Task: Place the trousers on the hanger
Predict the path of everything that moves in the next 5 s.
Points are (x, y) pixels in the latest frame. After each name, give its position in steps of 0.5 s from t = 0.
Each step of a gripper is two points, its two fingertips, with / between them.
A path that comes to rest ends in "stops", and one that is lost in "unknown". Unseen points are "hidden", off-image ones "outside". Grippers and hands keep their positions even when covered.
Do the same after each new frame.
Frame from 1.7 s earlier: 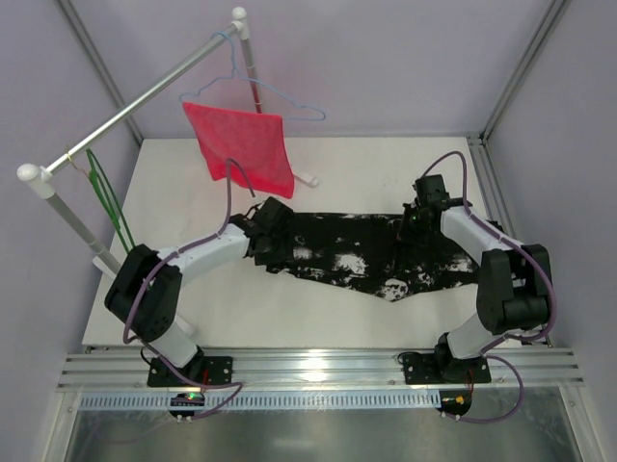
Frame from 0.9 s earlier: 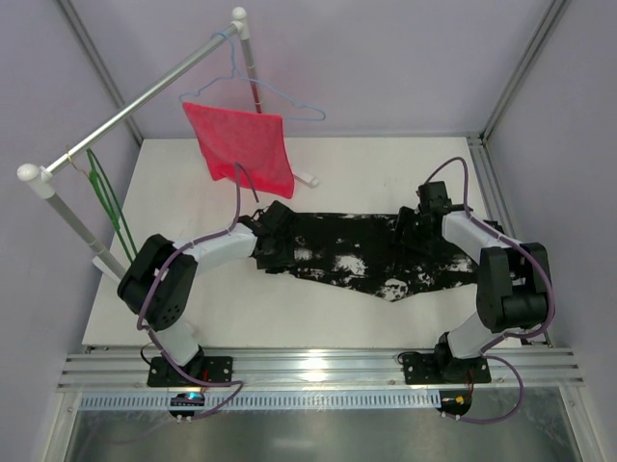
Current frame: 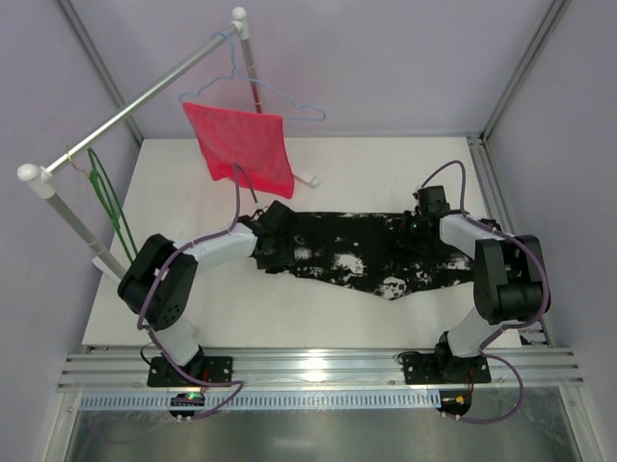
black and white patterned trousers: (384, 248) (381, 247) (374, 246) (384, 245) (402, 244) (401, 245) (393, 246) (367, 248) (362, 248) stops
robot's left gripper: (273, 267)/(290, 264) (273, 267)/(290, 264) (259, 268)/(278, 265) (252, 244)/(278, 239) (264, 251)/(289, 248) (271, 247)/(295, 243) (291, 247)/(291, 247) (253, 250)/(253, 250) (234, 248)/(247, 245) (263, 245)/(276, 242) (268, 251)/(280, 247)
robot's right gripper: (391, 249)/(397, 251) (378, 244)/(390, 249) (374, 246)/(374, 246) (410, 232)/(410, 232) (424, 230)/(424, 230) (417, 240)/(417, 240) (409, 236)/(414, 239) (378, 236)/(388, 240) (380, 234)/(390, 238) (445, 184)/(456, 192) (455, 205)/(466, 214)

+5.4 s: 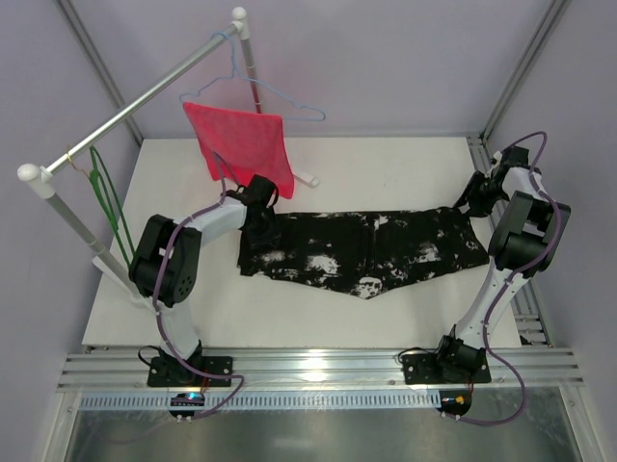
robot's left gripper: (268, 250)/(279, 246) (267, 250)/(278, 246) (267, 250)/(278, 246) (267, 250)/(281, 245) (278, 243)/(294, 237) (275, 240)/(292, 234) (274, 242)/(292, 236) (274, 244)/(291, 239) (273, 244)/(290, 239) (263, 236)/(284, 231) (254, 238)/(276, 234)
robot's right gripper: (454, 209)/(464, 216) (455, 213)/(455, 213) (470, 218)/(470, 218) (467, 212)/(478, 222) (381, 208)/(398, 214) (355, 244)/(375, 247) (356, 247)/(377, 248) (355, 248)/(377, 248) (362, 250)/(365, 250) (364, 233)/(364, 233) (358, 240)/(362, 240)

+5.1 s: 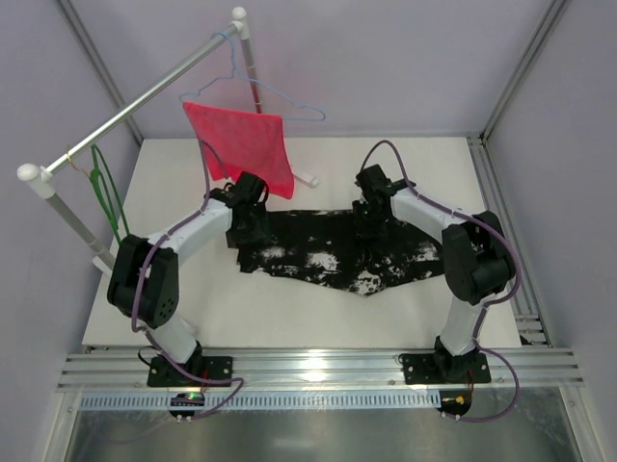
robot's left gripper: (243, 247)/(264, 242) (231, 257)/(250, 252) (246, 252)/(246, 252) (247, 253)/(247, 253) (246, 252)/(246, 252) (246, 252)/(246, 252) (246, 252)/(246, 252) (246, 252)/(246, 252) (244, 253)/(244, 253) stops
robot's right gripper: (356, 243)/(363, 243) (357, 239)/(373, 240) (447, 193)/(464, 203) (454, 210)/(469, 220) (457, 204)/(470, 212) (455, 210)/(466, 216) (456, 205)/(469, 212) (456, 216)/(459, 218) (468, 222)/(468, 222) (457, 213)/(474, 224) (358, 217)/(374, 220)

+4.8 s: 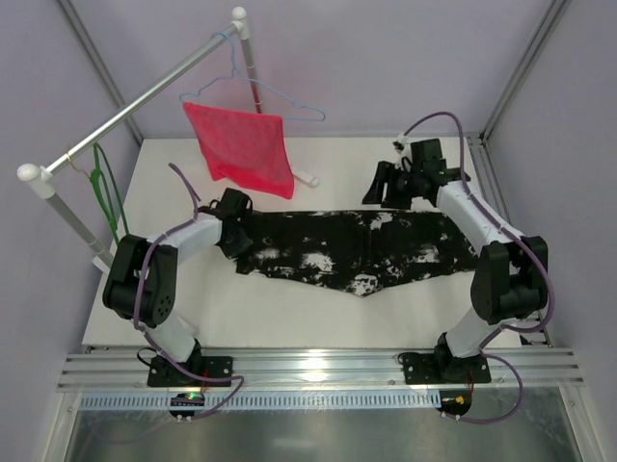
black and white patterned trousers: (361, 248) (361, 248) (361, 248) (361, 248) (361, 248) (367, 245) (375, 241) (381, 244) (382, 244) (366, 244) (347, 245)
robot's left gripper: (241, 255)/(241, 255) (240, 256)/(240, 256) (240, 256)/(240, 256) (240, 256)/(240, 256) (240, 256)/(240, 256) (228, 260)/(246, 250) (244, 246)/(268, 237) (271, 251)/(294, 245) (287, 255)/(299, 251) (269, 252)/(269, 252) (237, 255)/(253, 249)
robot's right gripper: (366, 202)/(383, 206) (354, 239)/(369, 243) (354, 241)/(370, 244) (349, 243)/(366, 246) (343, 243)/(356, 246) (346, 232)/(347, 233) (416, 214)/(416, 214) (449, 222)/(450, 222) (455, 221)/(455, 221) (433, 226)/(434, 226) (425, 222)/(434, 226)

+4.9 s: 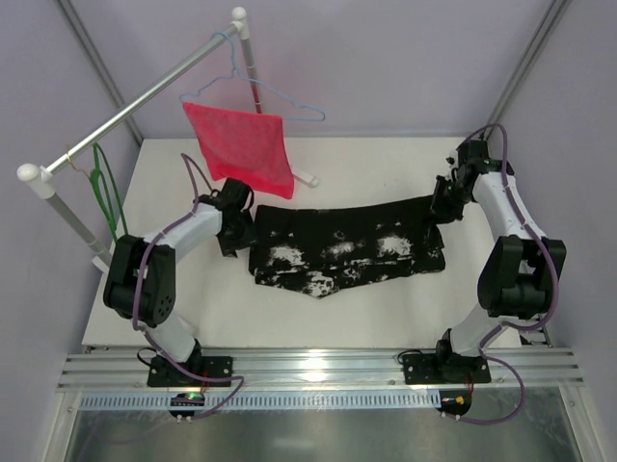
green plastic hanger: (113, 214) (113, 214) (113, 214) (113, 214) (113, 214) (113, 214) (113, 214) (127, 202) (144, 187) (161, 171) (187, 194)
robot's left gripper: (238, 255)/(254, 249) (247, 244)/(266, 240) (254, 275)/(271, 271) (253, 176)/(278, 170) (179, 147)/(205, 136) (85, 197)/(115, 174) (106, 227)/(132, 211) (117, 218)/(117, 218) (131, 180)/(131, 180) (163, 179)/(163, 179) (188, 204)/(188, 204)
robot's right gripper: (425, 222)/(429, 224) (433, 225)/(446, 230) (411, 248)/(419, 252) (363, 254)/(371, 256) (353, 247)/(363, 248) (353, 259)/(364, 260) (355, 262)/(366, 263) (356, 260)/(367, 261) (358, 256)/(368, 256) stops

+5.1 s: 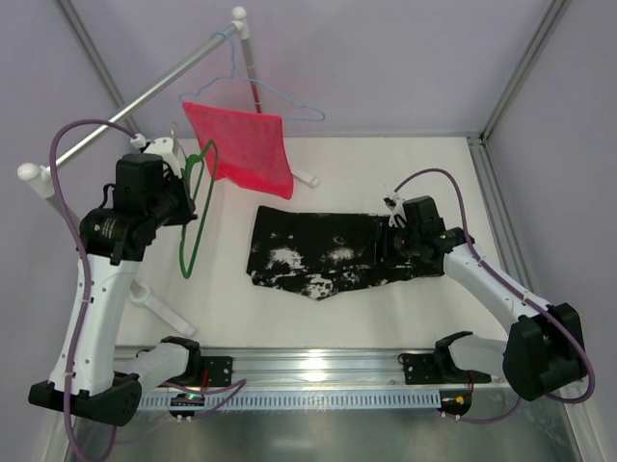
green plastic hanger: (195, 201) (233, 223) (278, 226) (308, 237) (335, 249) (346, 253) (346, 253) (346, 253) (345, 252) (338, 245) (336, 242)
robot's left gripper: (193, 205)/(193, 205) (237, 233)/(237, 233) (278, 231)/(278, 231) (318, 251)/(318, 251) (336, 255)/(344, 256) (339, 254)/(350, 255) (296, 246)/(307, 246) (325, 272)/(332, 273) (329, 274)/(334, 274) (332, 276)/(334, 276) (337, 275)/(337, 275)
robot's right gripper: (361, 260)/(373, 261) (391, 237)/(410, 249) (415, 245)/(432, 268) (373, 241)/(392, 253) (354, 255)/(372, 262) (347, 265)/(364, 270) (352, 261)/(367, 269) (351, 263)/(364, 273) (347, 263)/(357, 271) (338, 257)/(344, 262) (337, 250)/(340, 253)

